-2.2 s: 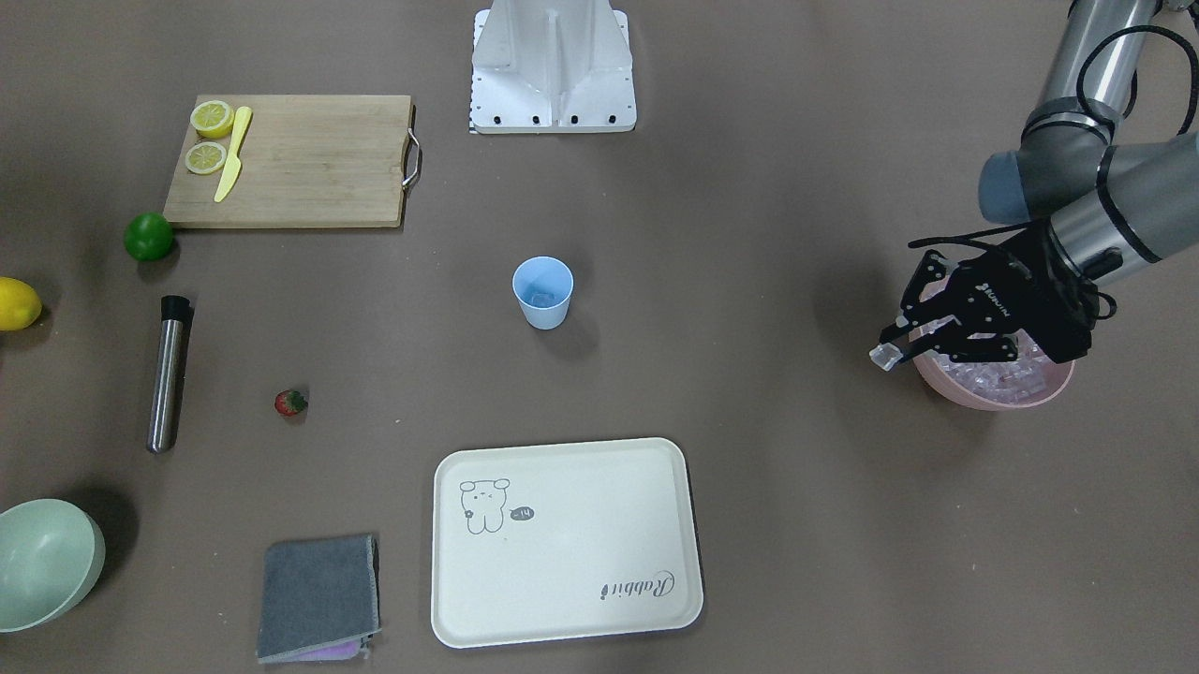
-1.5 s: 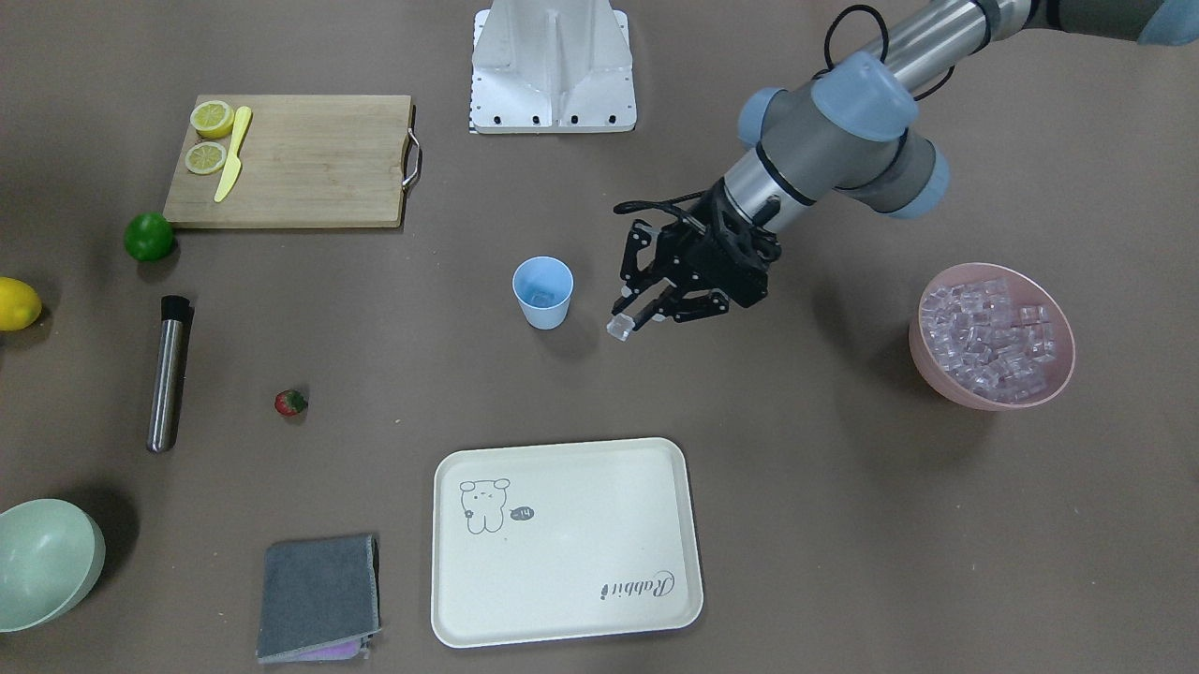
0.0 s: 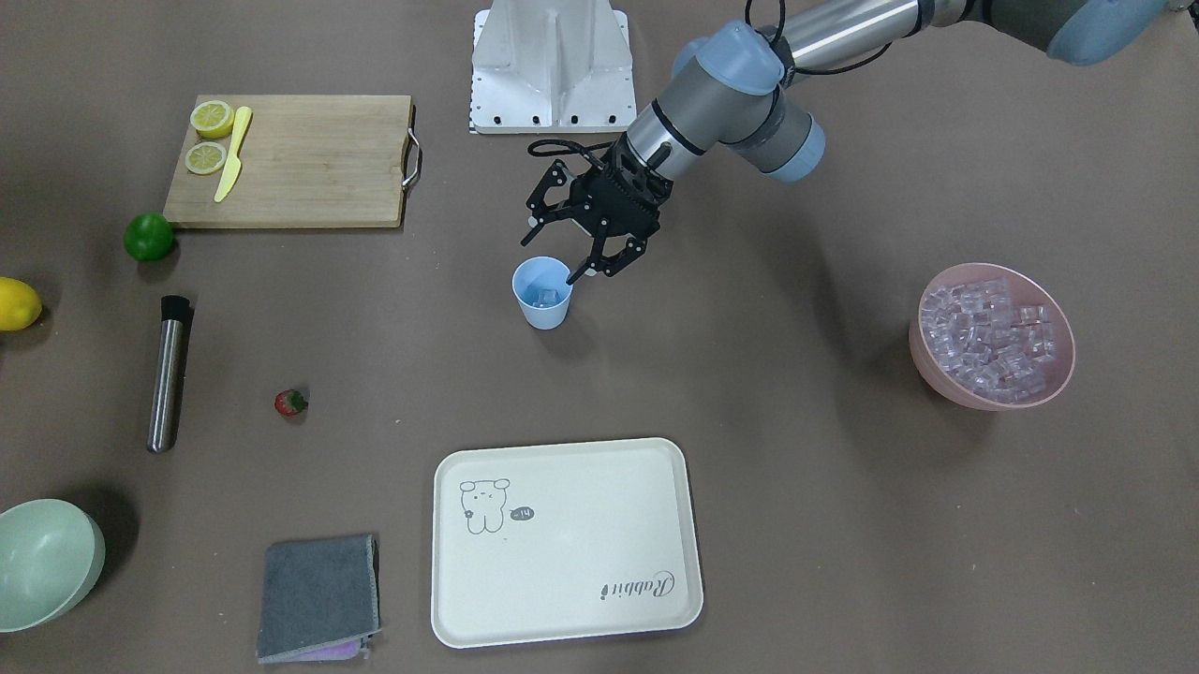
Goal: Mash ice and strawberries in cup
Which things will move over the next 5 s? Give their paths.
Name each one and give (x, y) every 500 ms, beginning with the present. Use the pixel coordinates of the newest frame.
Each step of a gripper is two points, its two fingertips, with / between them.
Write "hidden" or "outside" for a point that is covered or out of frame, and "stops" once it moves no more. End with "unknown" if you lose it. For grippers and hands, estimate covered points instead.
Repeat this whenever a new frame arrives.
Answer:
robot's left gripper: (558, 277)/(529, 253) (589, 300)/(536, 256) (728, 362)/(665, 318) (987, 395)/(914, 344) outside/(1140, 334) outside outside outside outside outside outside
robot's right gripper: outside outside outside (8, 306)/outside (7, 305)/outside (10, 314)/outside (69, 351)/outside (178, 388)/(83, 402) (257, 405)/(173, 409) (297, 415)/(220, 417) (318, 405)/(244, 408)

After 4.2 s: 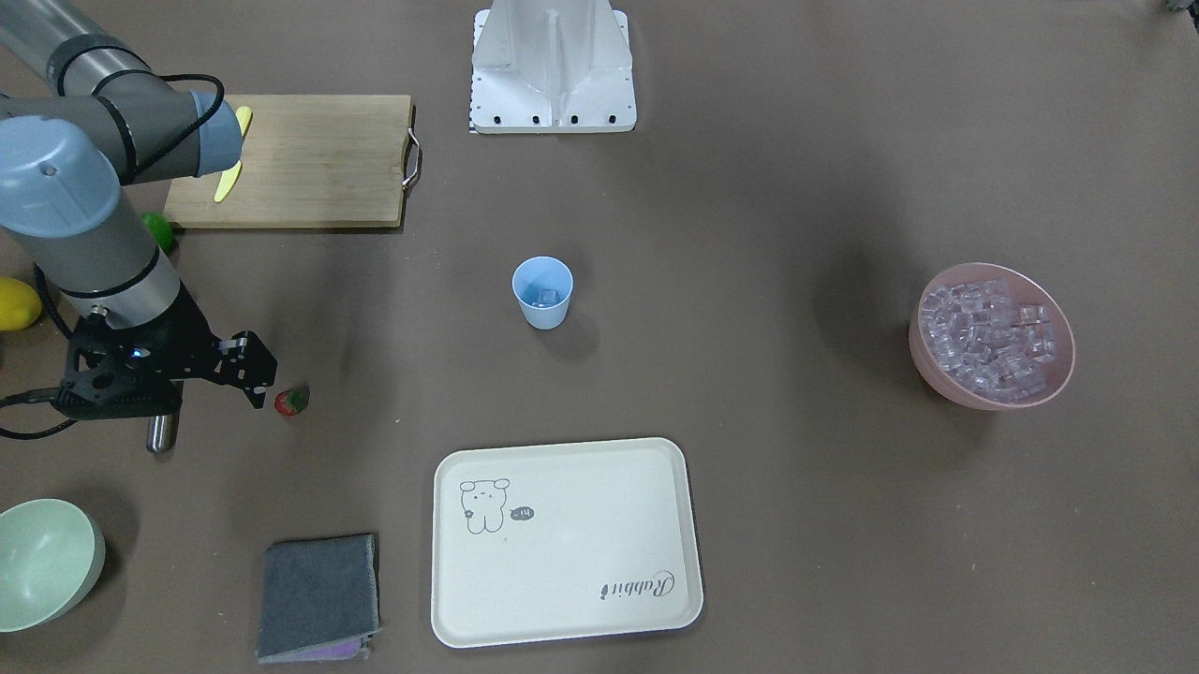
red strawberry: (290, 403) (290, 403) (290, 403) (290, 403) (290, 403) (286, 405) (288, 405) (347, 375) (407, 344) (455, 316) (499, 289)
robot's right gripper: (273, 412)/(192, 415) (304, 412)/(229, 415) (320, 403)/(248, 407) (317, 404)/(258, 408) (314, 405)/(262, 408) (302, 409)/(276, 410) (295, 412)/(267, 415) (331, 385)/(301, 392) (422, 343)/(393, 353) (512, 295)/(487, 307) (550, 266)/(526, 279)

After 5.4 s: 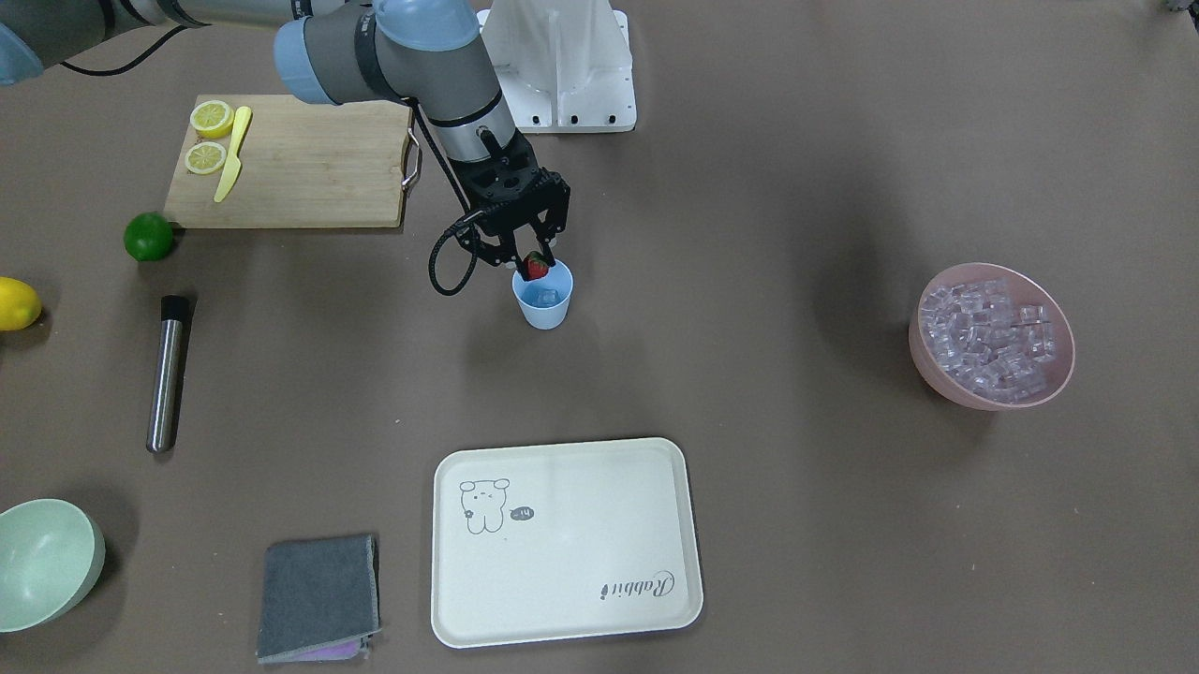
red strawberry: (536, 266) (547, 282) (555, 292) stops
robot's right gripper: (552, 264)/(529, 277) (560, 265)/(524, 285) (559, 262)/(493, 298) (460, 310)/(386, 343) (281, 378)/(193, 402) (175, 422)/(84, 438) (167, 420)/(82, 431) (182, 414)/(102, 424) (188, 422)/(111, 433) (186, 429)/(121, 439) (167, 436)/(144, 440)

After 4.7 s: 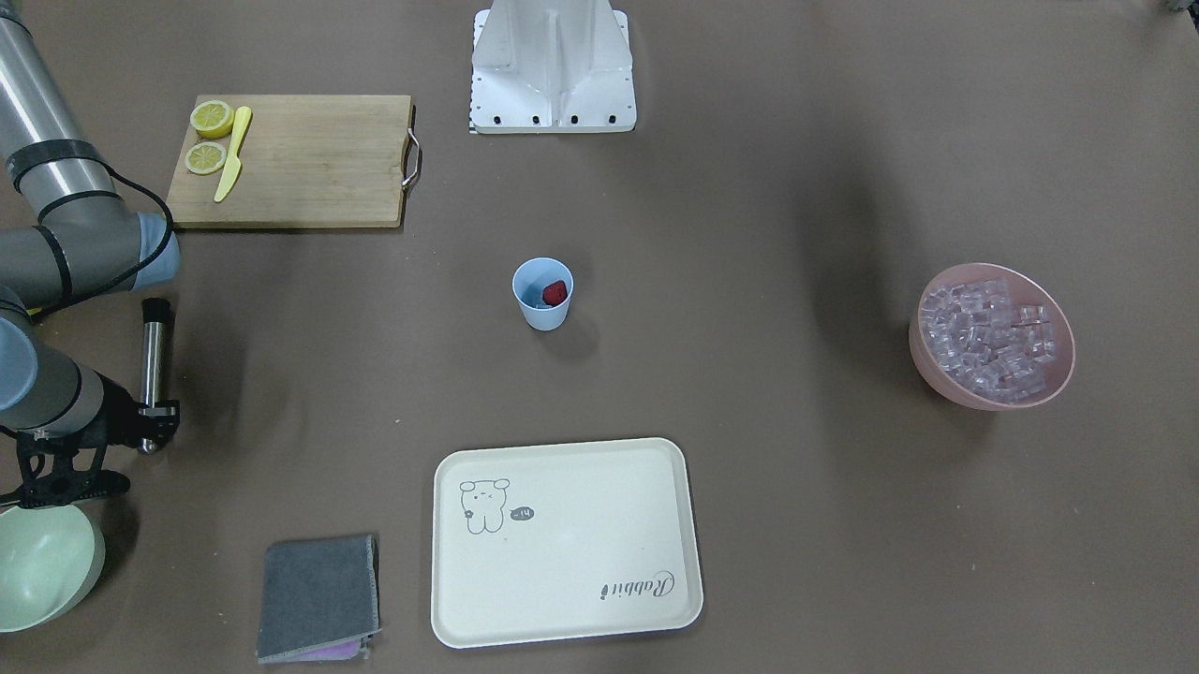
steel muddler with black tip: (152, 374) (150, 384) (148, 393) (158, 401) (212, 403) (288, 393) (425, 352) (491, 319) (510, 293) (527, 269) (532, 260)
robot's right gripper: (172, 434)/(137, 440) (169, 437)/(146, 441) (149, 460)/(122, 465) (140, 459)/(108, 466) (139, 459)/(103, 467) (274, 440)/(239, 452) (420, 361)/(387, 374) (490, 295)/(459, 307) (507, 258)/(477, 267) (519, 240)/(490, 247) (528, 229)/(501, 235)

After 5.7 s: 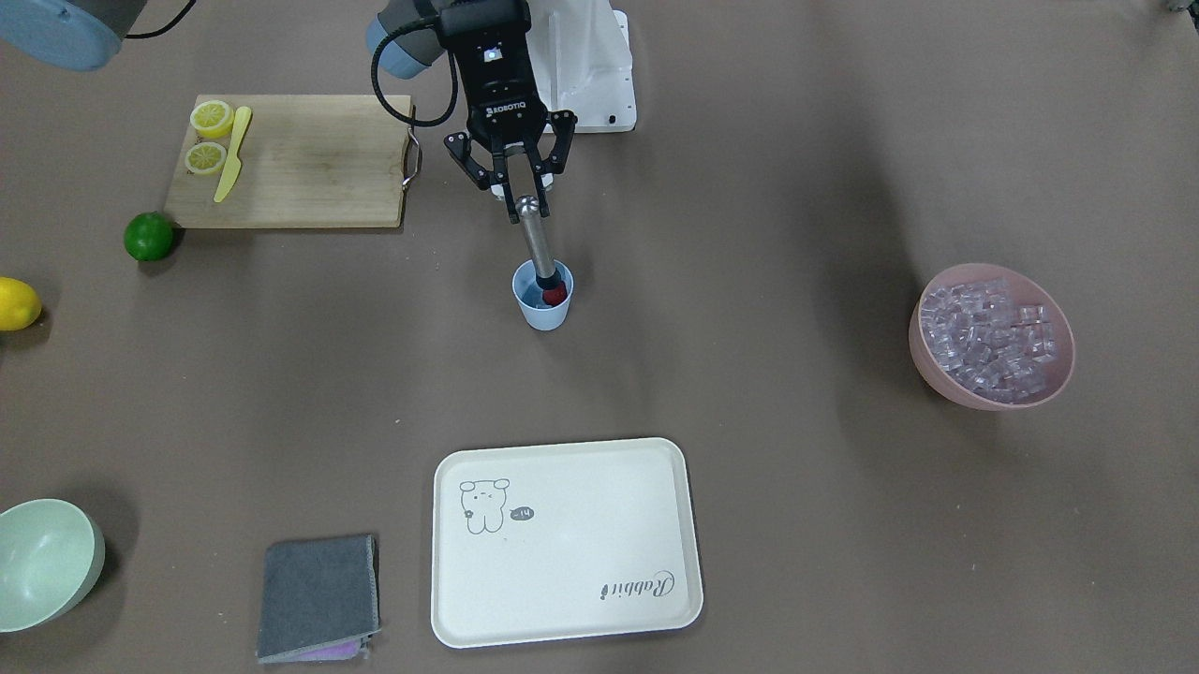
steel muddler with black tip: (540, 247) (540, 251) (540, 256) (537, 253) (534, 248) (533, 248) (534, 254) (533, 261) (528, 265) (508, 267) (380, 326)
robot's right gripper: (540, 216)/(514, 221) (541, 224)/(515, 229) (543, 229)/(518, 234) (544, 215)/(517, 221) (535, 213)/(507, 220) (539, 220)/(511, 227) (540, 228)/(514, 234) (539, 238)/(513, 245) (540, 237)/(515, 243) (523, 239)/(496, 249) (418, 314)/(389, 327)

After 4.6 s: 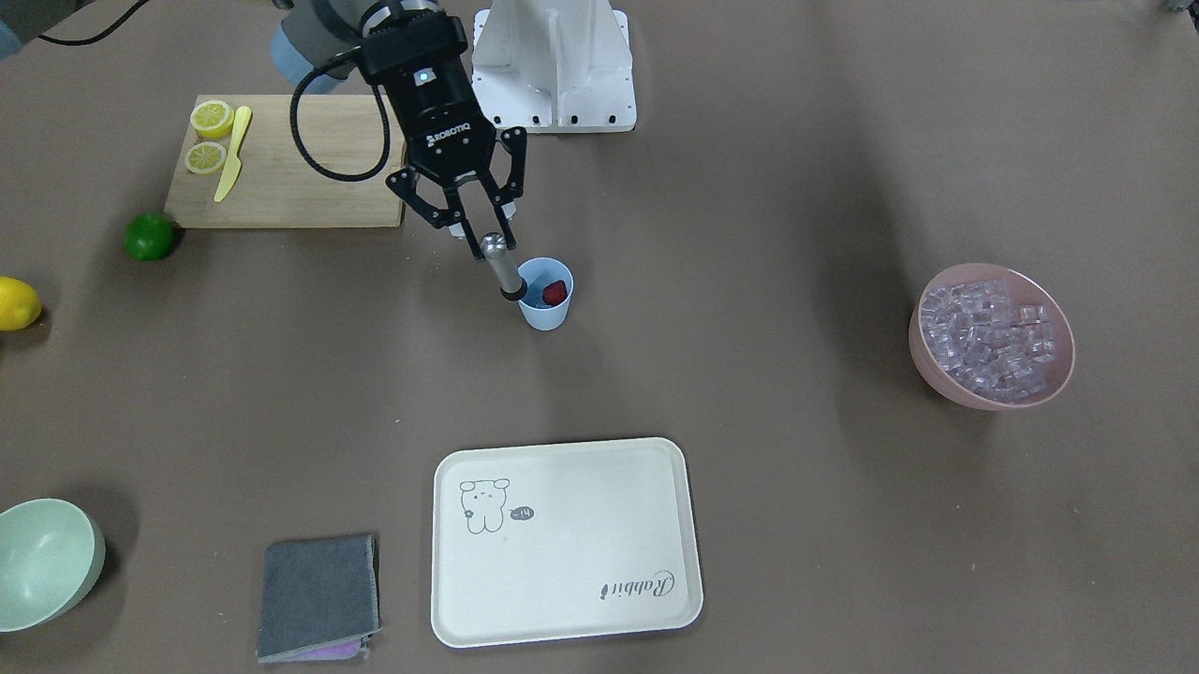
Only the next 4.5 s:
steel muddler with black tip: (504, 268) (352, 339) (201, 411) (160, 407) (152, 382) (144, 370) (142, 370) (145, 372) (153, 373) (161, 374)
robot's right gripper: (511, 247)/(484, 257) (385, 334)/(356, 347) (169, 458)/(140, 468) (89, 486)/(65, 489) (108, 451)/(86, 451) (144, 425)/(122, 428) (142, 430)/(120, 433) (146, 435)/(123, 437) (156, 434)/(134, 436) (161, 432)/(138, 435)

